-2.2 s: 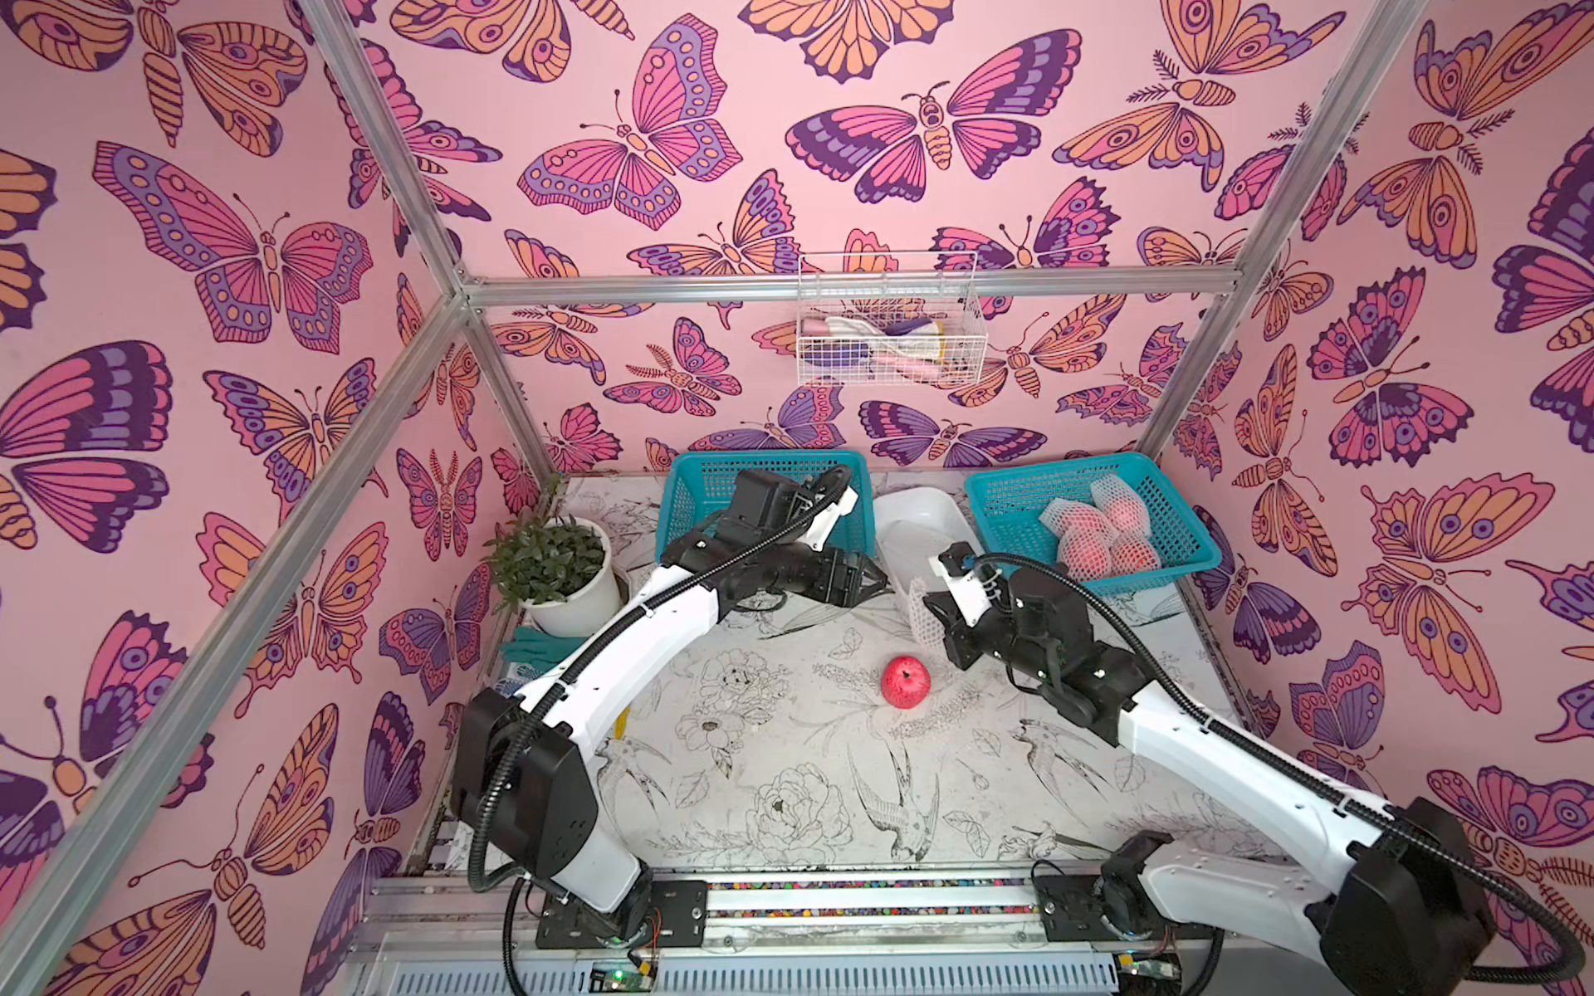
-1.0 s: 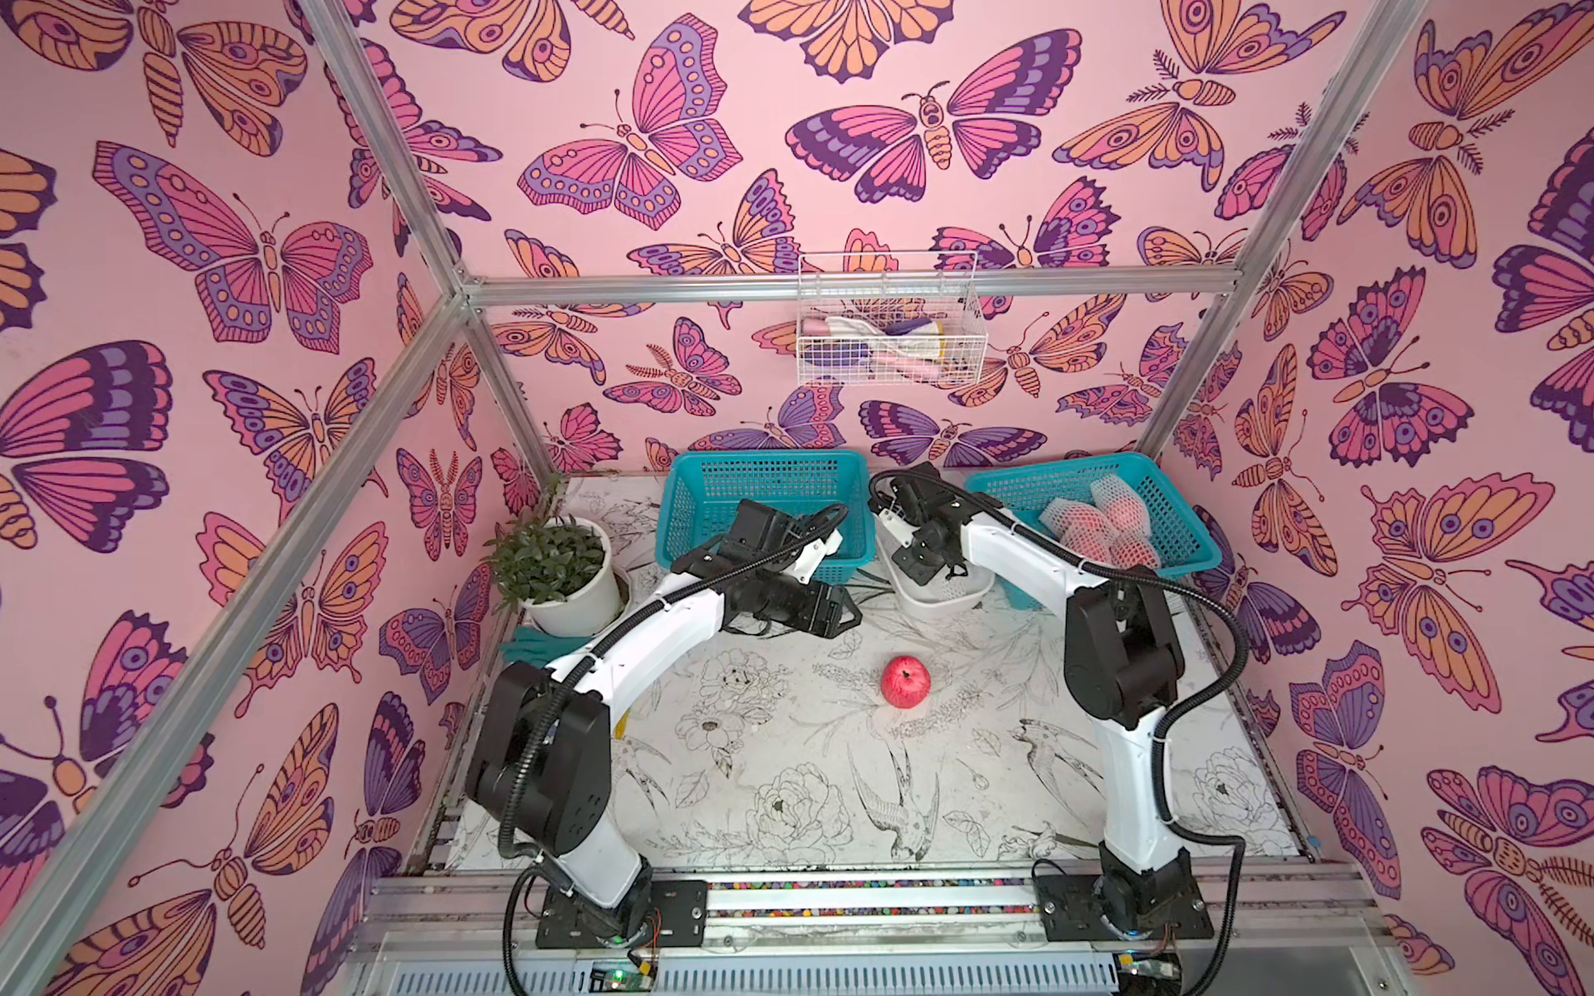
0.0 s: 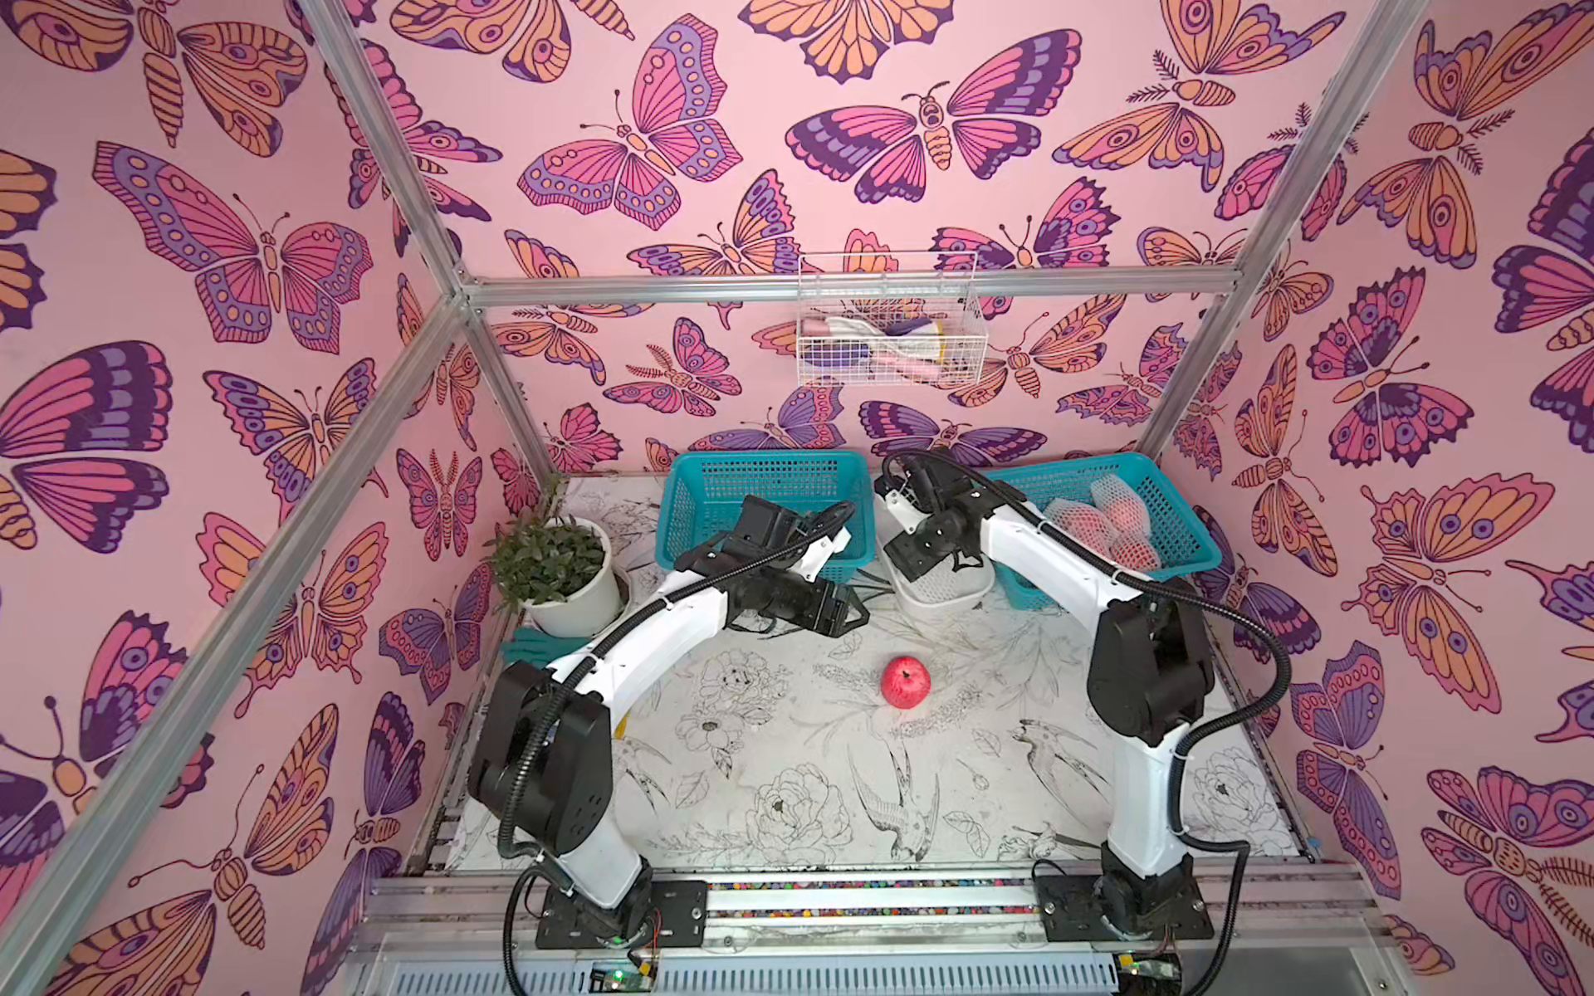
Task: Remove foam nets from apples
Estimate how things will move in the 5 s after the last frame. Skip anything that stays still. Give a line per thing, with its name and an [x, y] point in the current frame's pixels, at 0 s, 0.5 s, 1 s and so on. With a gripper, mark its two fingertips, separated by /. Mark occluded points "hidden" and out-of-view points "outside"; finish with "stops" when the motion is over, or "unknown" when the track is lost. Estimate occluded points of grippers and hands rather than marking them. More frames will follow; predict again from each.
red apple: [907, 680] [907, 680] [907, 680] [907, 680] [907, 680] [907, 680] [907, 672] [889, 632] [787, 515] hidden [730, 538]
robot's left gripper: [831, 607]/[867, 619] [847, 615]/[883, 630] [852, 621]/[894, 642] [854, 633]/[901, 667] [885, 664]/[924, 713] [884, 662]/[920, 709] [889, 669]/[913, 702] [868, 630]/[896, 660] [768, 521]/[804, 537] [720, 523]/[755, 529] [716, 541]/[750, 546]
robot's right gripper: [894, 559]/[927, 533] [922, 569]/[935, 561] [917, 591]/[929, 583] [921, 562]/[954, 545] [977, 570]/[1037, 548] [1005, 597]/[1069, 578] [1001, 599]/[1063, 582] [1004, 598]/[1068, 581] [1011, 608]/[1076, 595] [992, 591]/[1054, 577] [978, 584]/[1037, 570]

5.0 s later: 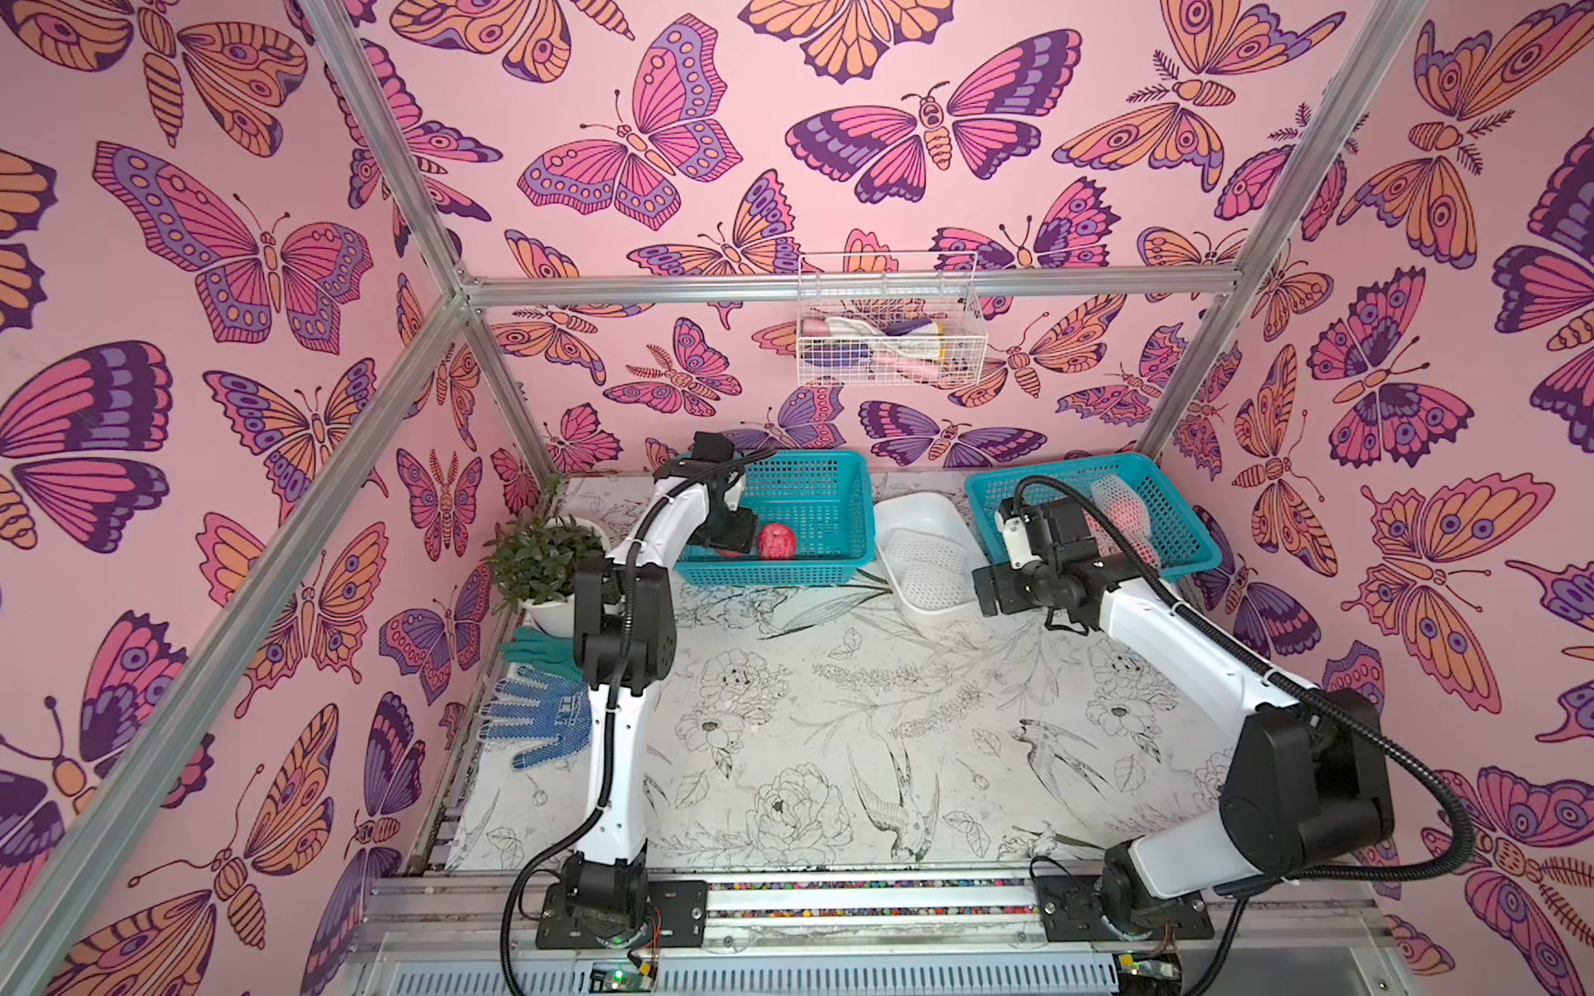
robot's left gripper: [716, 541]/[750, 546] [716, 554]/[750, 559] [708, 553]/[756, 559] [695, 536]/[750, 539] [731, 577]/[789, 584] [774, 567]/[827, 578] stops
robot's right gripper: [978, 584]/[1037, 570] [976, 587]/[1034, 572] [979, 589]/[1038, 575] [1001, 595]/[1063, 582] [1030, 538]/[1094, 531] [1059, 540]/[1120, 531] [1066, 553]/[1123, 554] [1062, 559]/[1107, 564] [1066, 559]/[1100, 562] [1060, 556]/[1092, 559] [1042, 548]/[1072, 548]

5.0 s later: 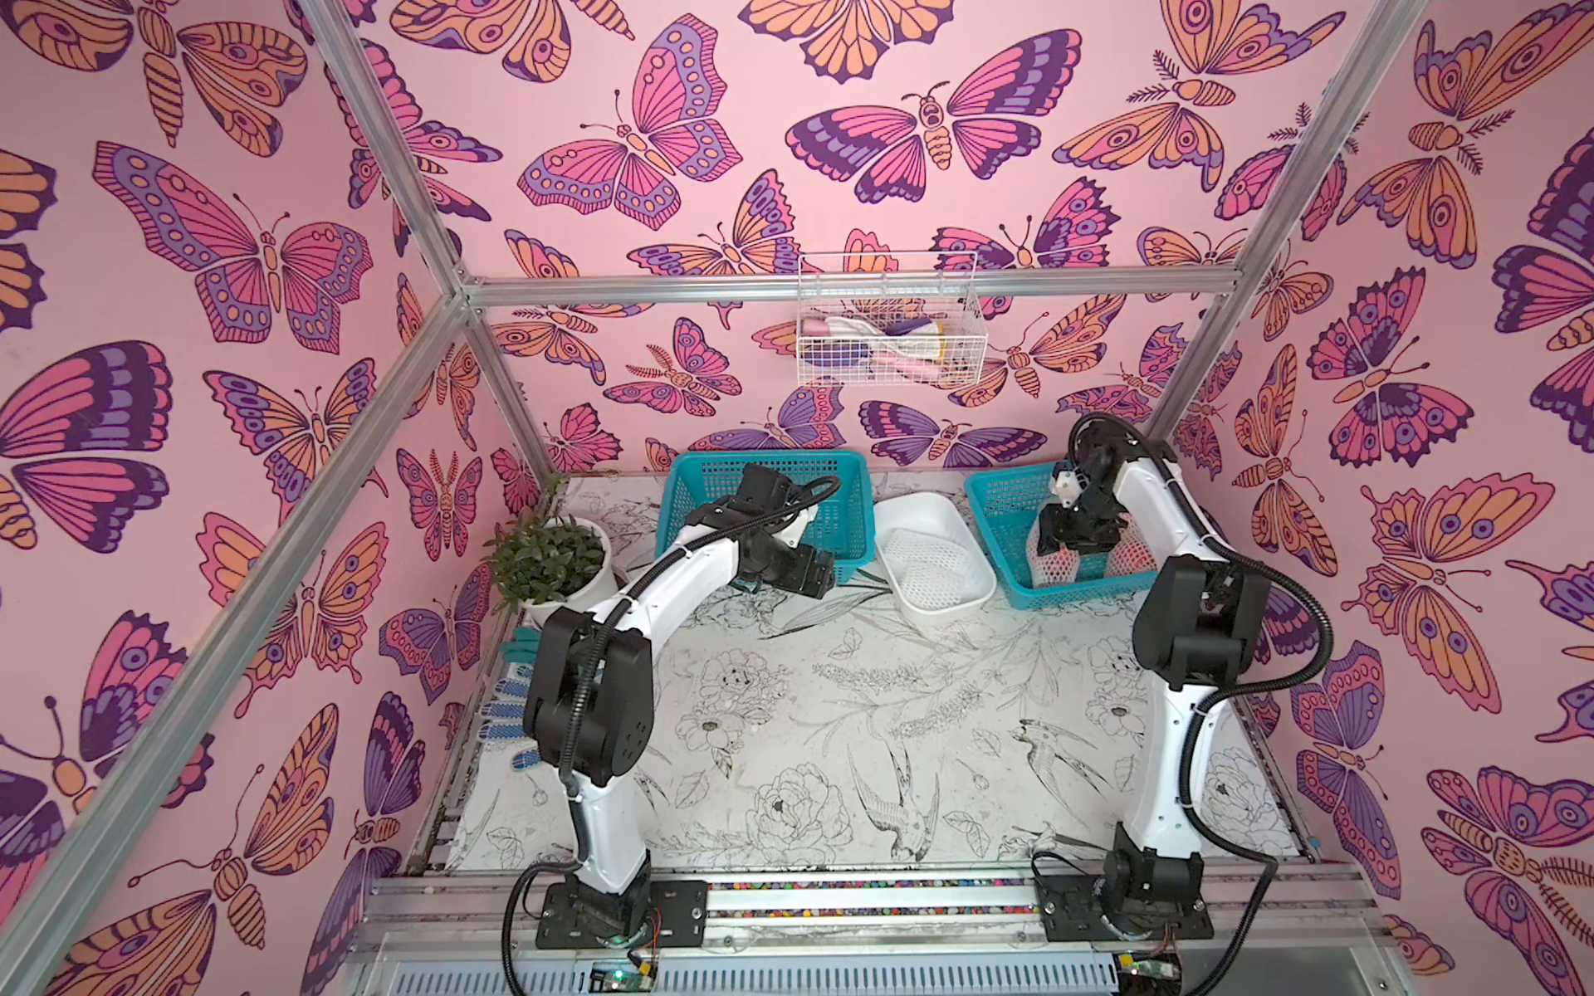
red apple: [1056, 553] [1054, 544] [1040, 519] [1016, 520] [978, 545] [939, 570] [920, 587] [912, 598] [906, 605] stops
white foam net: [1053, 553] [1051, 545] [1040, 522] [1016, 525] [978, 550] [939, 575] [920, 592] [912, 603] [906, 610] stops
robot's left gripper: [783, 572]/[832, 583] [788, 574]/[838, 586] [793, 574]/[844, 587] [815, 559]/[864, 573] [836, 543]/[885, 558] [834, 535]/[885, 552] [851, 590]/[896, 607] [863, 585]/[900, 598] [874, 586]/[896, 594] [885, 589]/[896, 592] [889, 593]/[890, 593]
robot's right gripper: [1042, 548]/[1072, 548] [1042, 547]/[1073, 545] [1032, 519]/[1062, 512] [1019, 524]/[1047, 513] [1002, 514]/[1029, 494] [943, 574]/[966, 545] [915, 618]/[936, 587] [908, 620]/[929, 590] stops

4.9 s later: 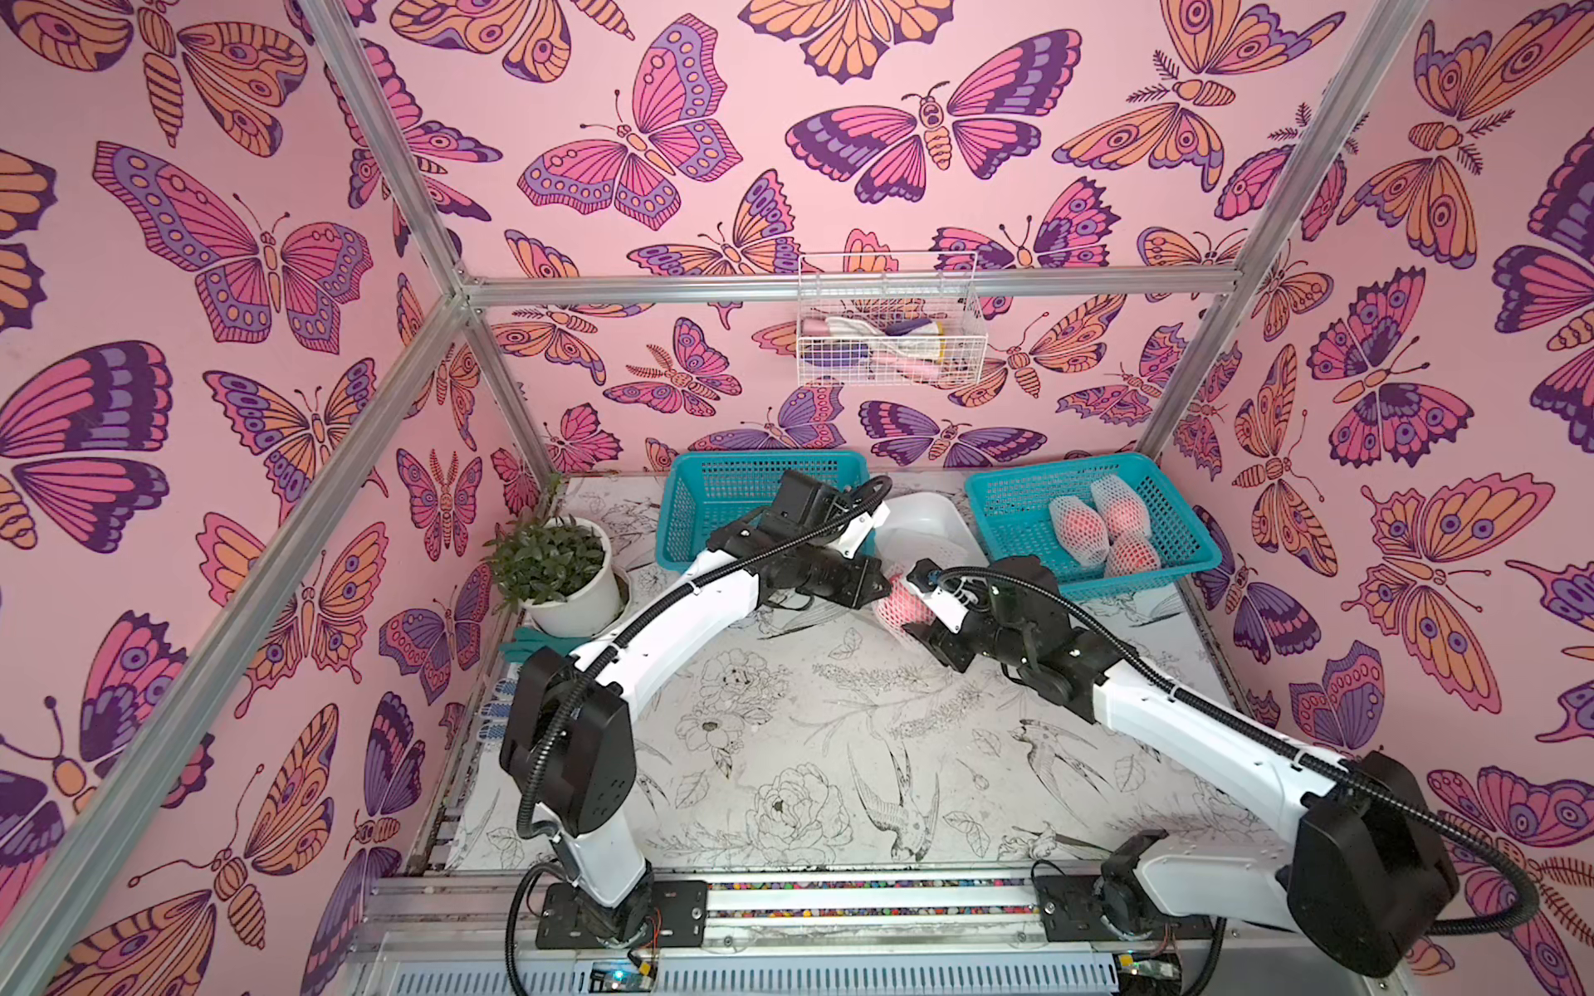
red apple: [904, 605] [898, 630] [889, 649] [881, 666] stops
white foam net: [904, 610] [898, 635] [889, 652] [881, 669] stops
robot's left gripper: [889, 591]/[890, 592] [883, 618]/[884, 618] [879, 633]/[879, 633] [875, 640]/[876, 640] [874, 627]/[876, 627] [879, 632]/[879, 633] [879, 631]/[880, 632] [880, 630]/[881, 630] [881, 627]/[882, 628] [858, 617]/[885, 634] [839, 614]/[871, 627]
robot's right gripper: [904, 623]/[925, 593] [894, 650]/[914, 621] [886, 665]/[905, 638] [877, 672]/[901, 634] [874, 668]/[903, 627] [865, 657]/[889, 620] [867, 657]/[888, 624] [866, 652]/[876, 632] stops

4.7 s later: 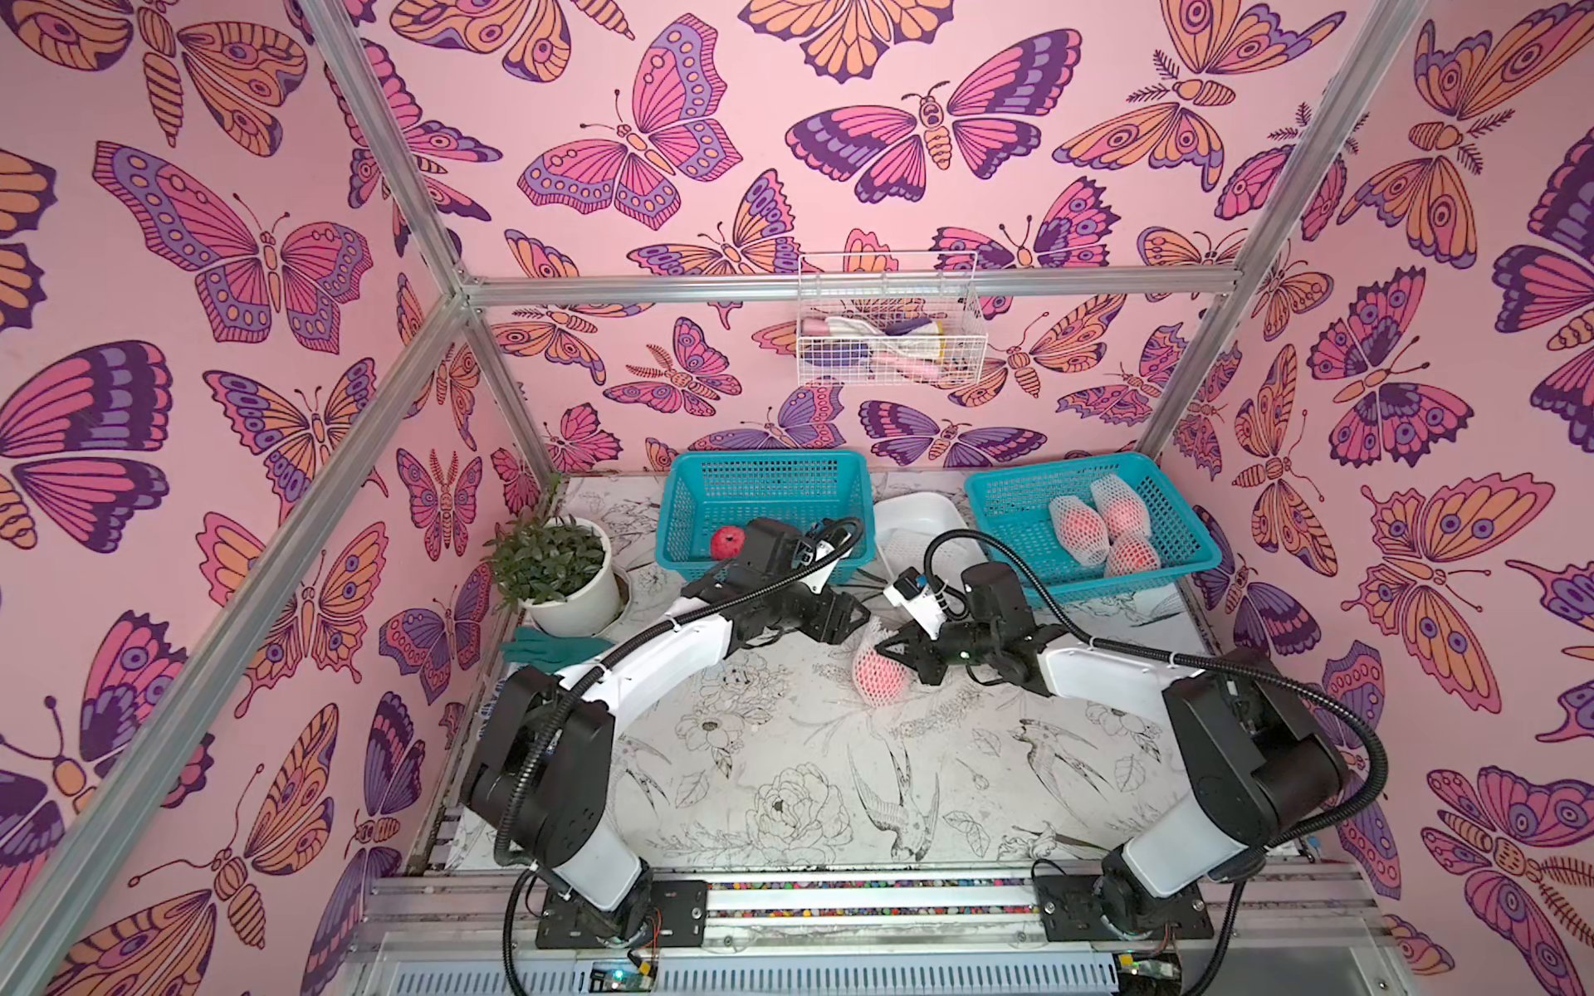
robot's left gripper: [837, 601]/[868, 617] [851, 625]/[878, 635] [860, 636]/[884, 646] [872, 627]/[891, 634] [884, 630]/[885, 630] [881, 628]/[883, 628] [882, 625]/[883, 625] [881, 619]/[883, 619] [880, 613]/[881, 614] [872, 607]/[873, 607] [868, 602]/[869, 602]
robot's right gripper: [877, 647]/[878, 644] [880, 645]/[883, 640] [881, 653]/[890, 636] [885, 647]/[895, 629] [883, 650]/[899, 624] [883, 656]/[908, 620] [887, 654]/[902, 632] [890, 642]/[893, 637] [892, 634]/[893, 633] [884, 634]/[899, 617] [882, 665]/[902, 636]

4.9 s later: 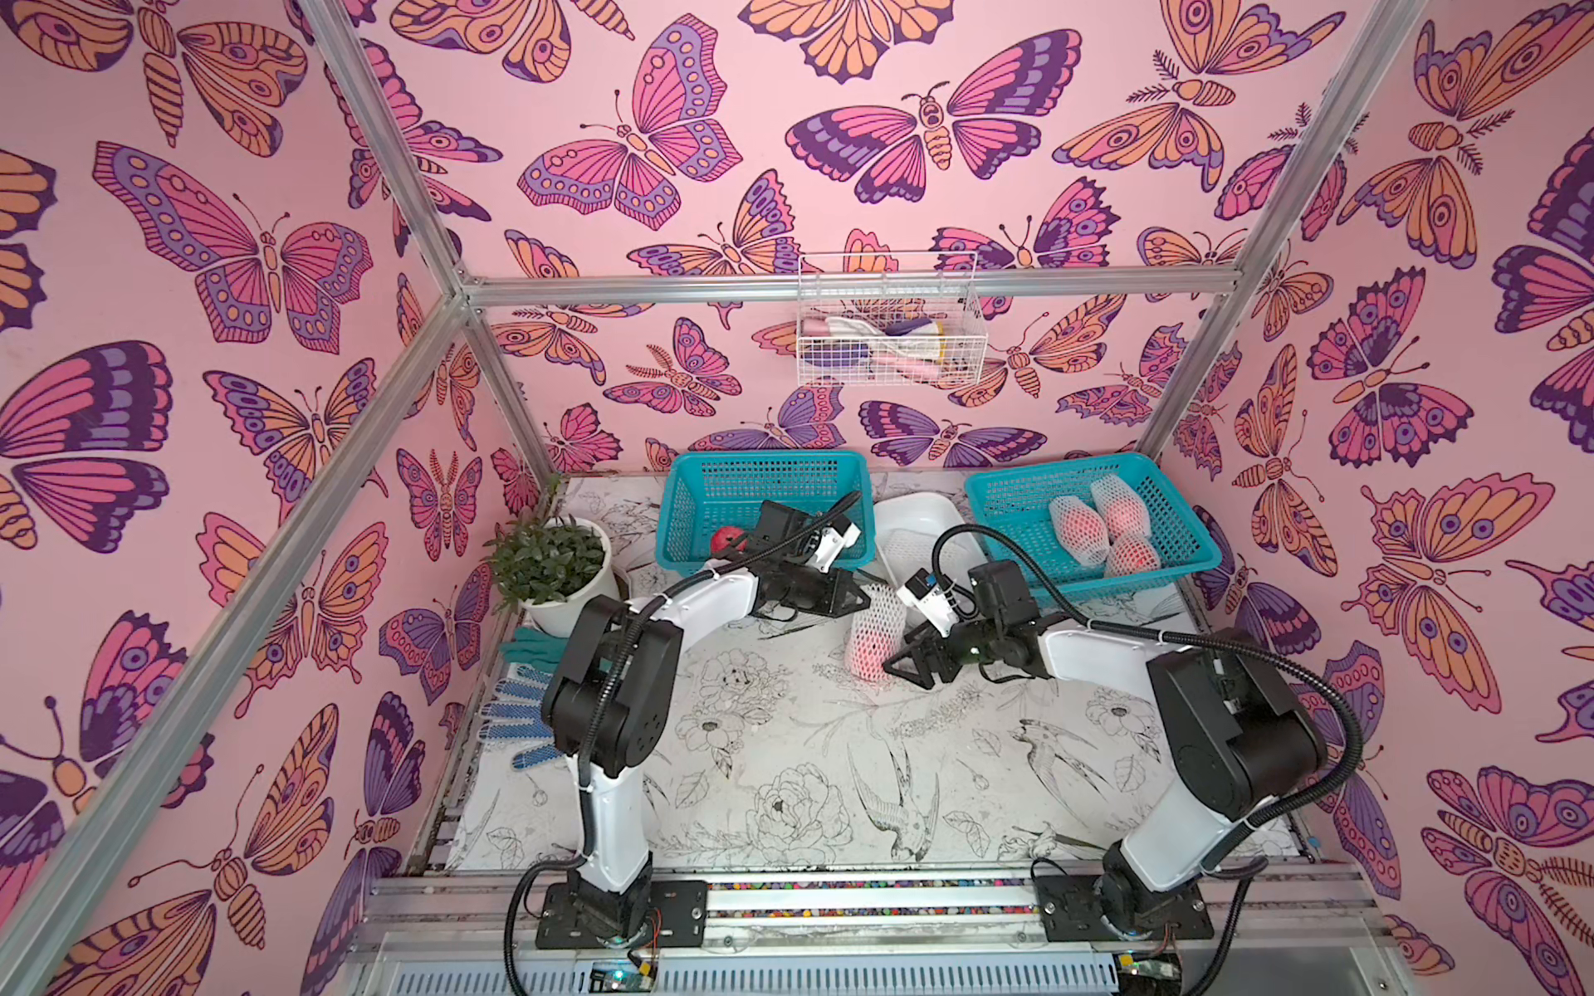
white foam net: [874, 635] [874, 633] [873, 632] [864, 627] [864, 620] [869, 605] [882, 580] [917, 558] [951, 535] [943, 542] [935, 548]
robot's left gripper: [868, 603]/[869, 604] [868, 601]/[870, 602] [869, 602]/[870, 602] [869, 602]/[871, 602] [856, 595]/[875, 596] [830, 590]/[855, 594] [814, 610]/[840, 615] stops
robot's right gripper: [884, 665]/[904, 637] [869, 657]/[888, 625] [863, 647]/[879, 621] [863, 635]/[869, 625] [866, 625]/[868, 623] [869, 615]/[869, 614] [878, 594]/[879, 594] [935, 540]/[937, 539] [969, 539]/[970, 538] [952, 522]/[953, 521] [920, 544]/[938, 524]

